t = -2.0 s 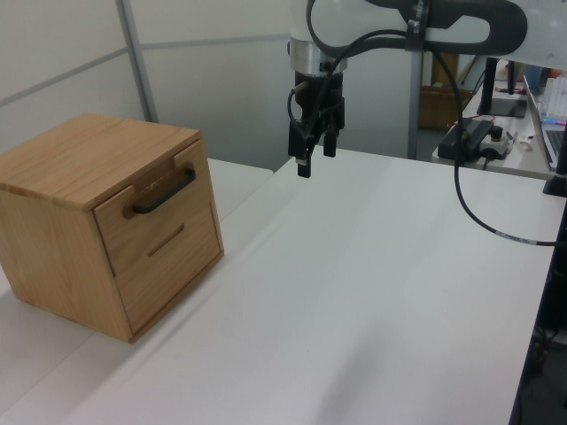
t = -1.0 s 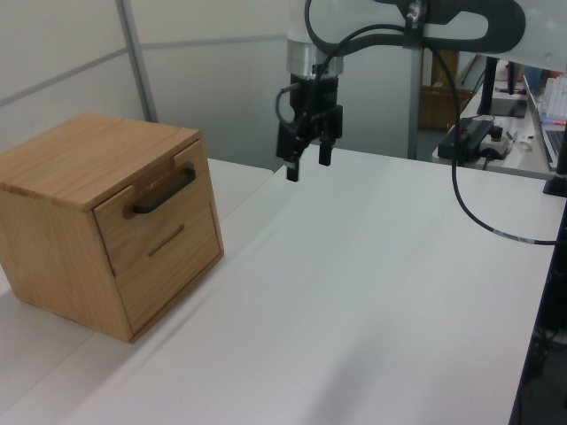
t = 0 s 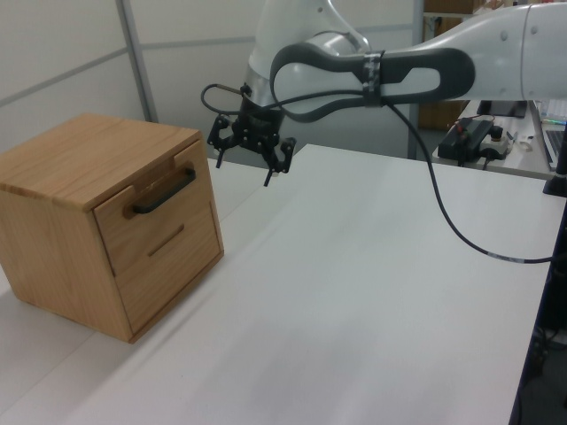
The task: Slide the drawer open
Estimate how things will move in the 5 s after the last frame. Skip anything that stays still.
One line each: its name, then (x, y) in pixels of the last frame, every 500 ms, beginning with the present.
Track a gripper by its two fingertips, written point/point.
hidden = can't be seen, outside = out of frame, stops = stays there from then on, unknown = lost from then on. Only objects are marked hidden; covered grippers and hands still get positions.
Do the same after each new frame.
wooden drawer with black handle: (119, 195) (119, 195) (119, 195) (119, 195) (121, 196) (126, 197) (140, 200) (163, 207) (184, 212) (202, 217) (208, 219)
gripper: (265, 184)/(221, 167) (234, 190)/(195, 169) (211, 191)/(178, 170) (202, 205)/(172, 186) (186, 209)/(168, 198) (177, 208)/(173, 206) (191, 215)/(188, 213) (218, 220)/(214, 218) (241, 223)/(237, 222) (263, 229)/(260, 227) (272, 232)/(265, 229)

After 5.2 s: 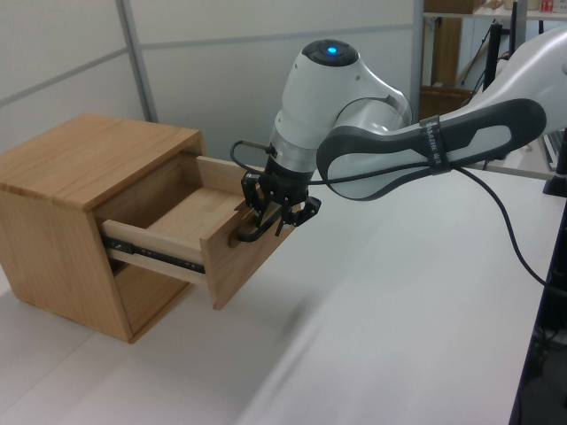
gripper: (276, 232)/(260, 225) (288, 228)/(248, 212) (320, 217)/(271, 221) (342, 210)/(318, 234) (352, 195)/(332, 218) (353, 184)/(334, 208) (348, 182)/(328, 205) (344, 178)/(324, 200) (339, 172)/(319, 194) stops

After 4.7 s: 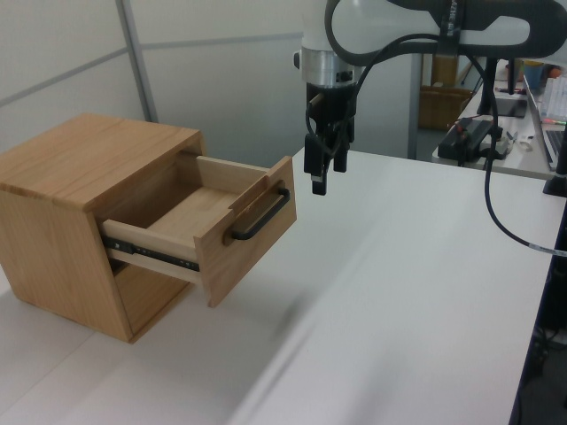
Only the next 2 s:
gripper: (339, 172)/(320, 193) (337, 166)/(317, 186) (332, 161)/(311, 180) stops

